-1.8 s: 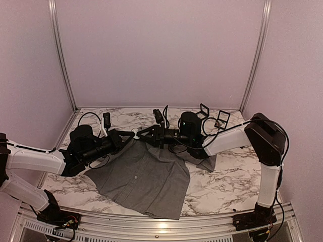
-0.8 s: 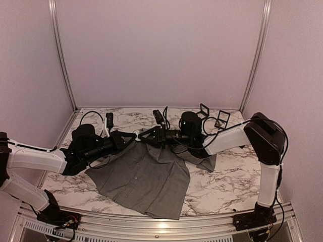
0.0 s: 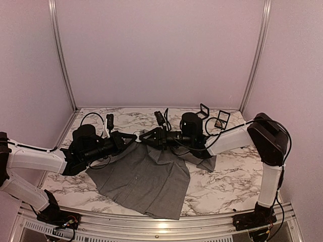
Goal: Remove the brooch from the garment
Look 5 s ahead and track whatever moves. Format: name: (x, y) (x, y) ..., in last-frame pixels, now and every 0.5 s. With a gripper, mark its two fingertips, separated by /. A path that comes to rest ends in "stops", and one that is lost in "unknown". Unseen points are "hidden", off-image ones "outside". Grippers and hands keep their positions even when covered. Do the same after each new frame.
round blue brooch with white back: (138, 137) (138, 134) (138, 134) (138, 132) (138, 133) (137, 135) (138, 137) (140, 141) (141, 141) (137, 148) (132, 142)
robot's left gripper: (136, 137)/(136, 137) (136, 135)/(137, 135) (136, 135)/(136, 135) (136, 134)/(136, 134) (135, 134)/(136, 134) (136, 136)/(136, 136) (137, 140)/(137, 139) (138, 142)/(138, 142) (139, 142)/(139, 142) (136, 153)/(136, 153) (126, 143)/(127, 143)
robot's right gripper: (140, 137)/(142, 139) (141, 133)/(142, 135) (141, 133)/(142, 134) (140, 133)/(140, 133) (139, 133)/(139, 133) (138, 135)/(139, 136) (138, 139)/(141, 139) (144, 136)/(149, 138) (149, 136)/(151, 136) (146, 136)/(146, 136) (139, 149)/(142, 149)

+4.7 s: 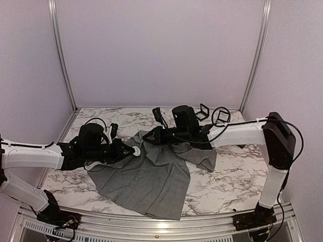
round blue brooch with white back: (136, 151) (130, 137) (140, 117) (148, 106) (153, 104) (155, 102) (156, 101) (157, 100) (158, 102) stops
robot's left gripper: (134, 151)/(134, 151) (127, 138)/(127, 137) (137, 117)/(137, 117) (146, 107)/(146, 106) (150, 105)/(150, 105) (151, 103)/(152, 103) (152, 101)/(152, 101) (154, 101)/(154, 101) (155, 103)/(155, 103) stops
robot's right gripper: (143, 139)/(143, 139) (141, 147)/(148, 147) (157, 116)/(169, 118) (166, 109)/(180, 113) (160, 111)/(170, 112) (159, 108)/(166, 109) (160, 107)/(166, 108) (159, 100)/(163, 103) (158, 100)/(161, 102) stops

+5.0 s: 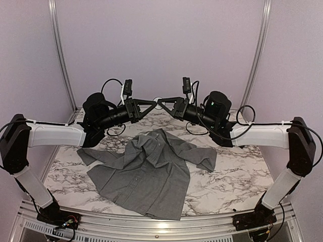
robot's right gripper: (159, 101)/(159, 102) (159, 102)/(162, 105) (162, 106)/(164, 109) (161, 105)/(162, 107) (161, 105)/(161, 106) (160, 105)/(161, 106) (160, 104)/(160, 105) (159, 105)/(159, 106) (158, 106)/(158, 106) (157, 107)/(157, 107) (156, 107)/(156, 108)

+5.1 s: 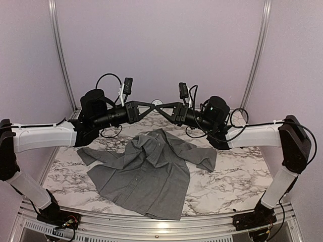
robot's left gripper: (155, 107)/(155, 107) (154, 105)/(155, 105) (154, 107)/(154, 106) (154, 106)/(154, 106) (154, 106)/(154, 106) (154, 105)/(154, 105) (153, 105)/(153, 105) (152, 105)/(153, 105) (152, 105)/(152, 105) (151, 108)/(152, 108) (147, 102)/(148, 102)
robot's right gripper: (156, 107)/(156, 108) (157, 104)/(157, 105) (157, 105)/(157, 106) (158, 105)/(158, 105) (157, 105)/(157, 106) (155, 105)/(155, 106) (155, 105)/(155, 106) (155, 105)/(155, 106) (155, 104)/(155, 105) (157, 103)/(157, 106) (165, 95)/(166, 99)

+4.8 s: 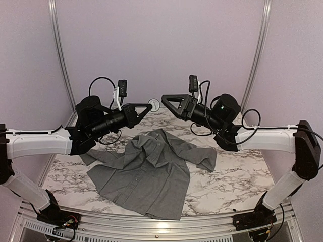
round blue brooch with white back: (153, 105) (152, 97) (149, 101) (150, 106) (149, 105) (148, 104) (150, 103) (161, 102) (177, 106) (192, 110) (197, 110)
robot's left gripper: (151, 106)/(151, 106) (147, 97)/(148, 97) (148, 105)/(148, 105) (149, 109)/(149, 109) (148, 108)/(148, 108) (148, 109)/(148, 109) (142, 103)/(148, 115) (124, 90)/(146, 110) (118, 89)/(140, 102) (112, 96)/(132, 106) (107, 99)/(126, 108)
robot's right gripper: (163, 97)/(163, 100) (164, 91)/(166, 96) (161, 83)/(164, 87) (156, 96)/(159, 99) (153, 102)/(154, 104) (153, 103)/(153, 104) (154, 102)/(154, 102) (164, 101)/(164, 102) (188, 104)/(188, 104) (197, 109)/(197, 109) (200, 108)/(200, 108)

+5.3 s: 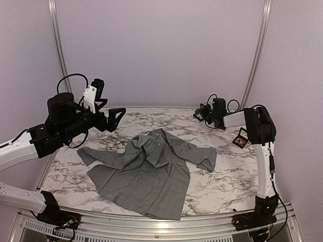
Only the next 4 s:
robot's left gripper: (106, 101)/(125, 110) (106, 101)/(124, 110) (106, 100)/(124, 109) (106, 101)/(124, 110) (105, 101)/(123, 110) (106, 102)/(123, 109) (107, 104)/(124, 110) (104, 118)/(120, 114) (84, 154)/(98, 143)
robot's right gripper: (201, 111)/(201, 111) (202, 111)/(202, 111) (203, 110)/(203, 110) (202, 114)/(202, 114) (202, 113)/(204, 116) (202, 111)/(205, 116) (202, 110)/(206, 117) (186, 110)/(193, 115) (169, 128)/(178, 129)

